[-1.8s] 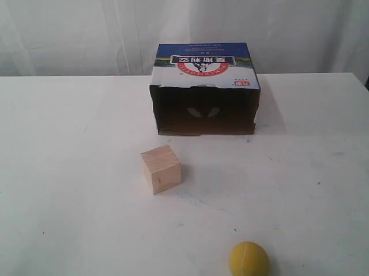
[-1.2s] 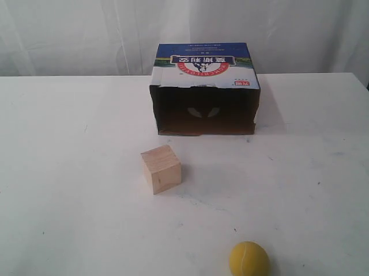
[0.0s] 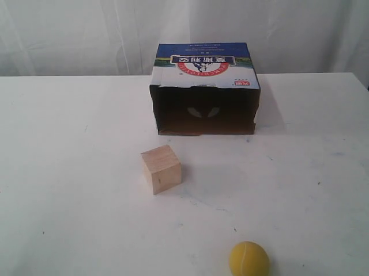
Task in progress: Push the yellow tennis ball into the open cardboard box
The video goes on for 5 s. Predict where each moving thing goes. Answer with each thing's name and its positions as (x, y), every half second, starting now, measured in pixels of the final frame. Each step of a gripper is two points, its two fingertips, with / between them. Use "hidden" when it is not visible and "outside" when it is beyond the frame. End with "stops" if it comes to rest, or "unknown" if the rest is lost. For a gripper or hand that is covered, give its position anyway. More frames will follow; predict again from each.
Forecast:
yellow tennis ball: (250, 261) (250, 261) (250, 261) (250, 261) (249, 259) (251, 235) (255, 201) (258, 182) (255, 178) (246, 175) (238, 170)
robot's right gripper: outside (301, 141)/(301, 141) (245, 243)/(245, 243) (246, 226)/(246, 226) (237, 250)/(237, 250) (240, 189)/(240, 189) (237, 154)/(237, 154) (253, 163)/(253, 163) (249, 156)/(249, 156) (235, 126)/(235, 126) (228, 168)/(229, 168)

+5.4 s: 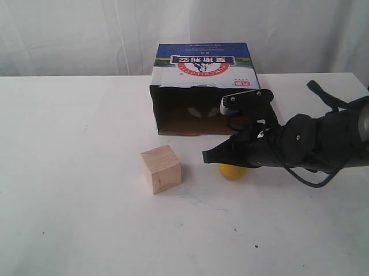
yellow tennis ball: (233, 165) (229, 154) (214, 137) (195, 139) (184, 146) (183, 146) (183, 143) (185, 139) (192, 136) (200, 133) (205, 137)
robot's right gripper: (230, 151)/(230, 151) (220, 118)/(220, 118) (216, 157)/(216, 157) (211, 144)/(211, 144) (198, 114)/(198, 114) (187, 133)/(187, 133) (177, 135)/(177, 135) (184, 125)/(184, 125) (188, 112)/(188, 112) (180, 134)/(180, 134) (181, 129)/(181, 129)

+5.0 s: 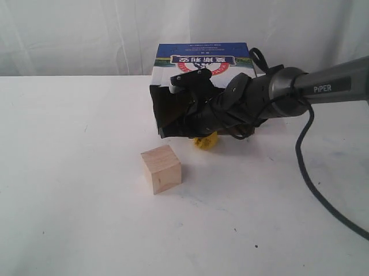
yellow tennis ball: (205, 137) hidden hidden (208, 114) hidden (220, 85) (214, 91) (208, 96) (201, 97) (194, 92) (185, 87)
robot's right gripper: (181, 129)/(181, 129) (174, 149)/(174, 149) (191, 135)/(191, 135) (193, 105)/(193, 105) (219, 151)/(220, 151) (344, 141)/(344, 141) outside outside stops

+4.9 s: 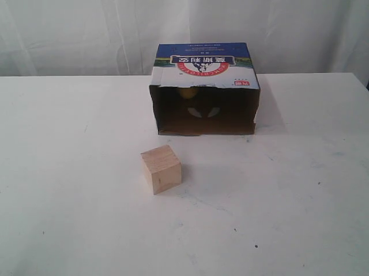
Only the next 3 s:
yellow tennis ball: (188, 89) (176, 82) (175, 86) (185, 86) (191, 86) (186, 86) (179, 87)

